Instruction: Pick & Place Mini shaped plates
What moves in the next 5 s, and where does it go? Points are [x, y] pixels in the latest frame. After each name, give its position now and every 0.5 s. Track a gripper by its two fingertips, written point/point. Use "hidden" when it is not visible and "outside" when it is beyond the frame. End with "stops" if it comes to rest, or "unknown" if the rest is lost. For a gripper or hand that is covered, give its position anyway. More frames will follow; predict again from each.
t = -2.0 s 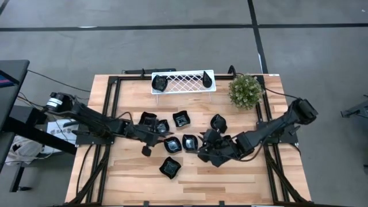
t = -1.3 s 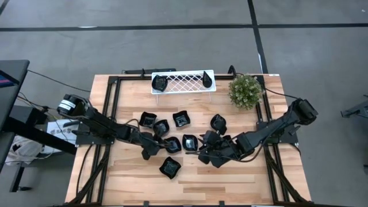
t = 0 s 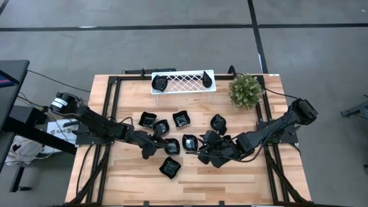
black rounded mini plate: [172, 146] [172, 146] [172, 146] [173, 146] [174, 145] [174, 145] [174, 145] [174, 145] [173, 144] [171, 133] [164, 116]
robot's left gripper: [168, 144]/[166, 147] [162, 147]/[161, 149] [163, 146]/[161, 148] [167, 146]/[166, 148] [167, 147]/[165, 149] [169, 148]/[167, 150] [169, 148]/[167, 150] [169, 149]/[167, 150] [168, 149]/[168, 150] [167, 141]/[167, 141] [163, 124]/[163, 124]

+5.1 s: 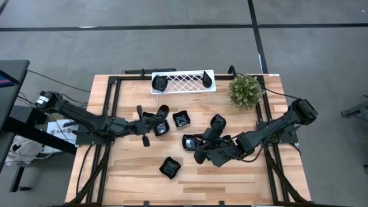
black rounded mini plate: [163, 113] [156, 105] [158, 94] [161, 84] [160, 80] [157, 81] [159, 81] stops
robot's left gripper: [161, 121]/[161, 122] [154, 112]/[154, 112] [154, 80]/[154, 80] [163, 80]/[163, 80] [162, 81]/[162, 82] [159, 82]/[159, 82] [159, 82]/[159, 82] [159, 81]/[159, 81] [157, 78]/[160, 80] [160, 87]/[163, 89] [156, 117]/[157, 120]
robot's right gripper: [192, 135]/[193, 133] [188, 129]/[190, 128] [186, 110]/[187, 107] [188, 99]/[190, 96] [189, 101]/[190, 98] [189, 102]/[190, 100] [189, 103]/[190, 100] [189, 102]/[190, 100] [189, 103]/[190, 100] [190, 102]/[191, 99] [199, 101]/[200, 98]

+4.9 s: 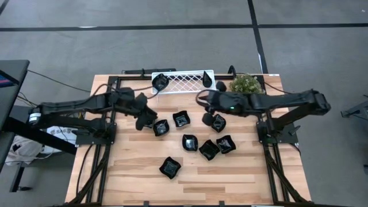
robot's left gripper: [157, 115]/[157, 117] [160, 119]/[160, 122] [162, 129]/[162, 132] [154, 153]/[153, 156] [160, 129]/[160, 131] [160, 117]/[161, 118] [164, 114]/[165, 117] [164, 117]/[165, 120] stops
robot's right gripper: [197, 101]/[198, 98] [216, 113]/[217, 110] [216, 122]/[218, 120] [204, 137]/[206, 135] [196, 129]/[197, 127] [196, 122]/[198, 120] [196, 119]/[198, 117] [196, 123]/[198, 121] stops

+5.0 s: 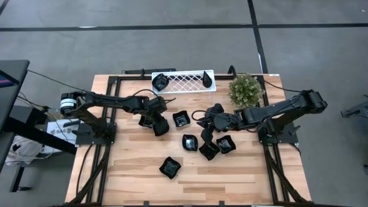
black rounded mini plate: [161, 128] [161, 128] [161, 129] [163, 131] [164, 134] stops
robot's left gripper: [162, 118]/[164, 122] [161, 119]/[164, 124] [160, 122]/[162, 127] [161, 124]/[163, 128] [163, 128]/[163, 129] [164, 129]/[164, 129] [164, 128]/[165, 130] [165, 131]/[166, 133] [165, 130]/[167, 133] stops

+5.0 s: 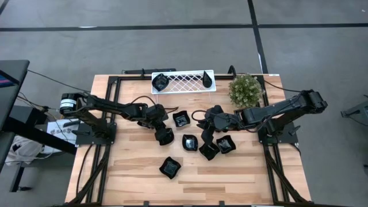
black rounded mini plate: [166, 136] [166, 136] [166, 136] [166, 136] [166, 137] [167, 137] [168, 132] [165, 121] [162, 109] [158, 85] [160, 82]
robot's left gripper: [166, 127]/[167, 131] [165, 128]/[167, 132] [165, 127]/[167, 131] [165, 128]/[167, 133] [166, 130]/[166, 132] [166, 131]/[166, 131] [167, 125]/[167, 125] [163, 118]/[163, 118] [159, 105]/[159, 105] [152, 80]/[152, 80] [156, 78]/[156, 78]
robot's right gripper: [196, 126]/[198, 123] [196, 126]/[198, 123] [196, 126]/[198, 123] [196, 126]/[198, 124] [196, 126]/[198, 124] [196, 126]/[198, 124] [196, 126]/[198, 124] [196, 127]/[198, 125] [195, 123]/[197, 121] [195, 111]/[196, 108] [195, 102]/[197, 99]

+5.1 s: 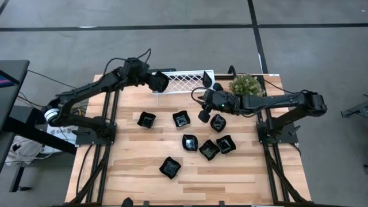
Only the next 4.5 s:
robot's left gripper: [156, 77]/[156, 77] [153, 74]/[154, 74] [152, 73]/[155, 74] [157, 83]/[159, 86] [156, 109]/[156, 112] [142, 138]/[139, 141] [142, 141]/[140, 144] [144, 134]/[143, 138] [145, 131]/[144, 134] [146, 131]/[144, 134]
robot's right gripper: [195, 101]/[197, 98] [195, 102]/[196, 99] [195, 102]/[196, 99] [194, 105]/[195, 102] [190, 118]/[191, 115] [196, 137]/[197, 135] [196, 149]/[198, 146] [193, 140]/[195, 137] [191, 134]/[195, 127] [192, 135]/[195, 128]

